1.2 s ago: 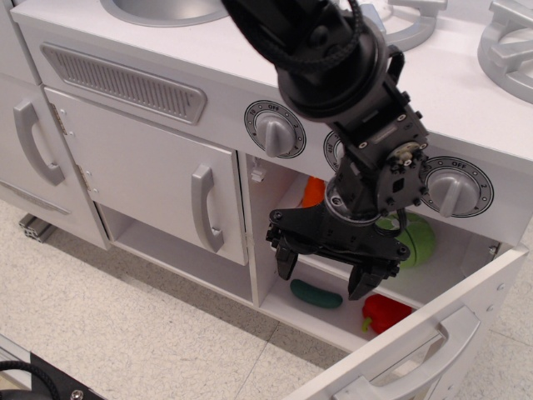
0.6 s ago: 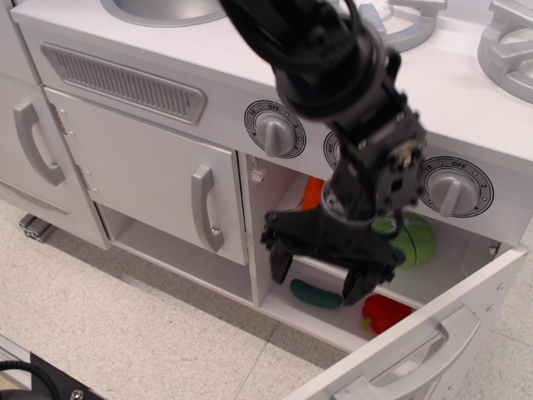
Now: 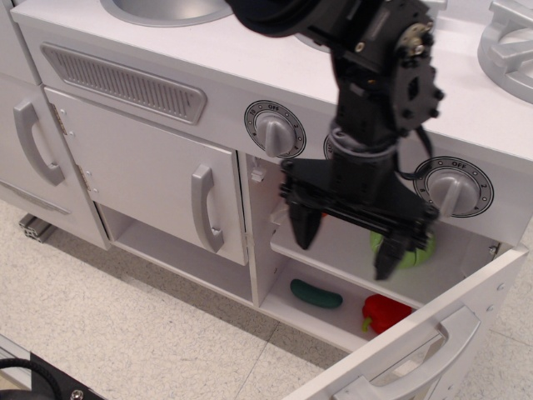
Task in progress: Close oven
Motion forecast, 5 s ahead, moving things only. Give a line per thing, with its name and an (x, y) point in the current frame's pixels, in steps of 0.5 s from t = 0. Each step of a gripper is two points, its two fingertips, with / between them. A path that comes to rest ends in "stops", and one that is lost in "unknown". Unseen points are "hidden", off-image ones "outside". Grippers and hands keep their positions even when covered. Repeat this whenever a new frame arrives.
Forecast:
white oven door with window: (412, 379) (412, 379) (412, 379) (383, 362) (352, 332) (350, 319) (350, 317) (354, 304) (365, 280) stops
black robot gripper: (304, 248)/(381, 279) (334, 292)/(403, 342) (330, 309)/(393, 363) (310, 284)/(373, 332) (291, 243)/(358, 285) (296, 311)/(364, 354) (289, 330)/(355, 359) (285, 307)/(351, 326) (291, 279)/(355, 293) (277, 281)/(342, 293) (268, 282)/(335, 293)

